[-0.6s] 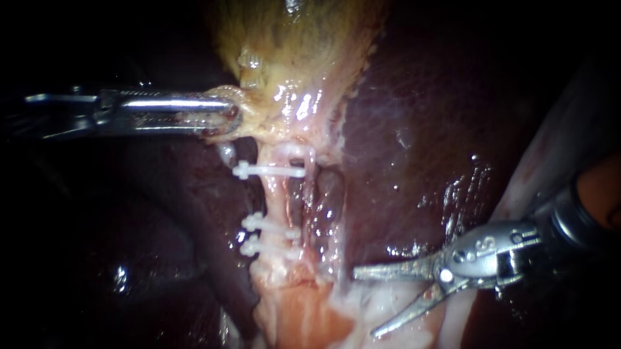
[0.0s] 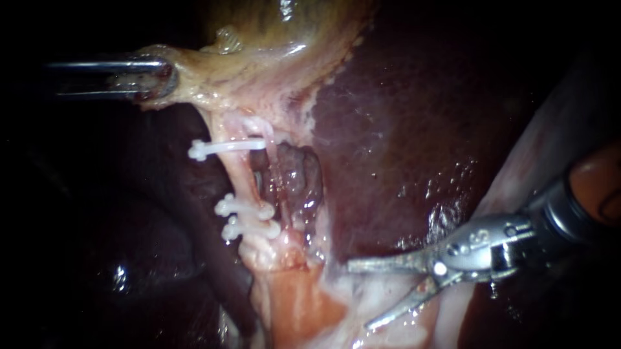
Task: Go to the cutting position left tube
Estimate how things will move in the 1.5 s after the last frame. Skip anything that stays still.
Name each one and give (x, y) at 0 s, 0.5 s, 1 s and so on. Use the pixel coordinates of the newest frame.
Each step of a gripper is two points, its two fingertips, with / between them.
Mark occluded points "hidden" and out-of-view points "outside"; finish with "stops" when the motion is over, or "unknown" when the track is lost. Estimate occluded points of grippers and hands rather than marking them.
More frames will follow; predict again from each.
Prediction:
left gripper: (172, 68)/(169, 89) (180, 80)/(178, 101) stops
right gripper: (346, 266)/(367, 328) (273, 197)/(273, 252) (254, 189)/(241, 227) (240, 182)/(215, 207)

